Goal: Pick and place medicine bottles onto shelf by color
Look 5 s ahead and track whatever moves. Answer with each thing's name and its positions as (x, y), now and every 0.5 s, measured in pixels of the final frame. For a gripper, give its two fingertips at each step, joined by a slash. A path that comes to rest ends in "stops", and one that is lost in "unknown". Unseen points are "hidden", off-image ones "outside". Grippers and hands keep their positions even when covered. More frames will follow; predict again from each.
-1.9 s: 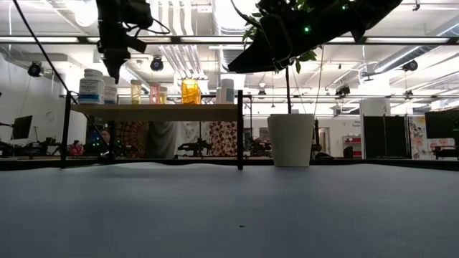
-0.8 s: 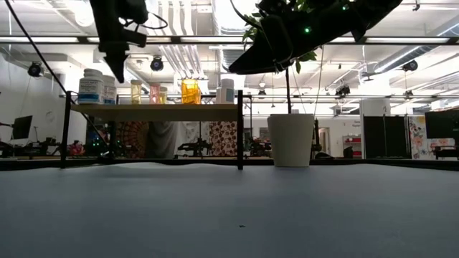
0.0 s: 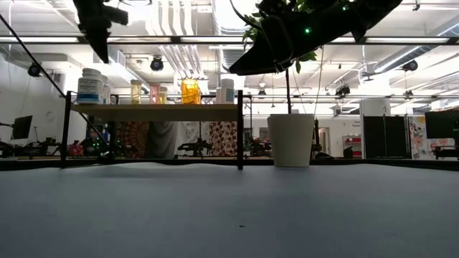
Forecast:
robot's left gripper: (107, 65)/(107, 65) (110, 62)/(110, 62) (88, 89)/(88, 89) (88, 89)/(88, 89) (118, 64)/(118, 64) (85, 66)/(85, 66) (124, 63)/(124, 63) (131, 89)/(131, 89) (135, 94)/(135, 94) (140, 92)/(140, 92) (127, 87)/(127, 87)

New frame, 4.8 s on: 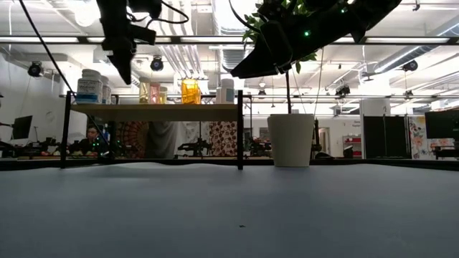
robot's left gripper: (130, 85)/(130, 85) (135, 94)/(135, 94) (140, 95)/(140, 95) (136, 92)/(136, 92) (167, 69)/(167, 69) (163, 88)/(163, 88) (165, 80)/(165, 80) (160, 86)/(160, 86) (163, 91)/(163, 91) (161, 92)/(161, 92) (165, 91)/(165, 91)
robot's right gripper: (232, 74)/(238, 76) (233, 76)/(238, 78) (233, 77)/(239, 79) (234, 78)/(239, 80) (234, 78)/(239, 80) (236, 81)/(241, 82) (236, 82)/(241, 83) (236, 82)/(241, 83) (236, 83)/(242, 84) stops

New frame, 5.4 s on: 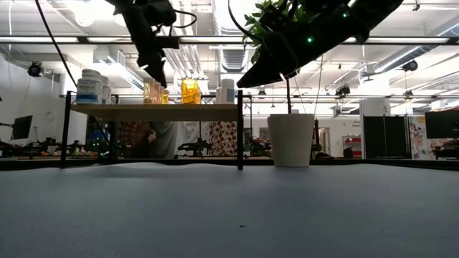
robot's left gripper: (165, 88)/(165, 88) (173, 20)/(173, 20) (130, 9)/(130, 9) outside outside outside outside outside outside outside (118, 5)/(118, 5)
robot's right gripper: (238, 85)/(243, 86) (259, 92)/(261, 89) (309, 69)/(309, 71) (299, 53)/(300, 59) (256, 64)/(256, 64) (240, 76)/(240, 76) (230, 85)/(230, 85) (229, 86)/(229, 86) (228, 85)/(228, 85) (225, 83)/(225, 83) (257, 69)/(257, 69)

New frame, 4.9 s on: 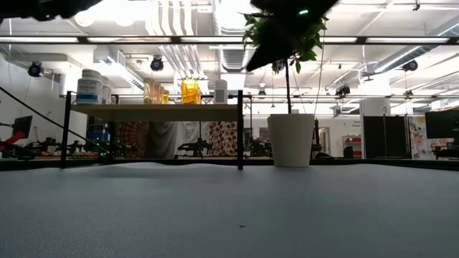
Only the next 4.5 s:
robot's left gripper: outside (106, 46)/(106, 46) (103, 44)/(103, 44) (106, 43)/(106, 43) stops
robot's right gripper: (243, 72)/(243, 72) (307, 62)/(307, 62) (347, 54)/(347, 54) (351, 53)/(351, 53) stops

